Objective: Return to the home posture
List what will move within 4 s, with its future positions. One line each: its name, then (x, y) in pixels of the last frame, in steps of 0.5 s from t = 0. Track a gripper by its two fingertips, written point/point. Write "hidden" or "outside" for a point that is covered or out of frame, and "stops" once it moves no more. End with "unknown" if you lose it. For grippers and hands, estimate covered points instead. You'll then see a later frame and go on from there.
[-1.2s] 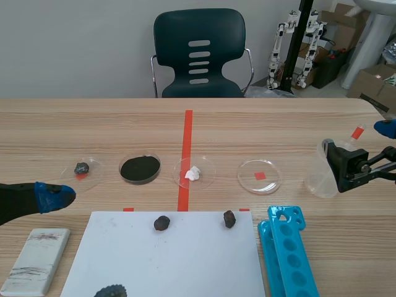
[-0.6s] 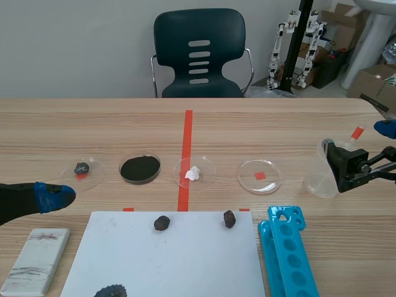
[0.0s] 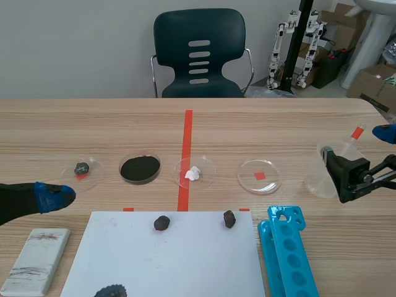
robot's right gripper: (328, 151)/(377, 132) (333, 168)/(391, 127) (316, 219)/(375, 156) (317, 239)/(379, 173) stops

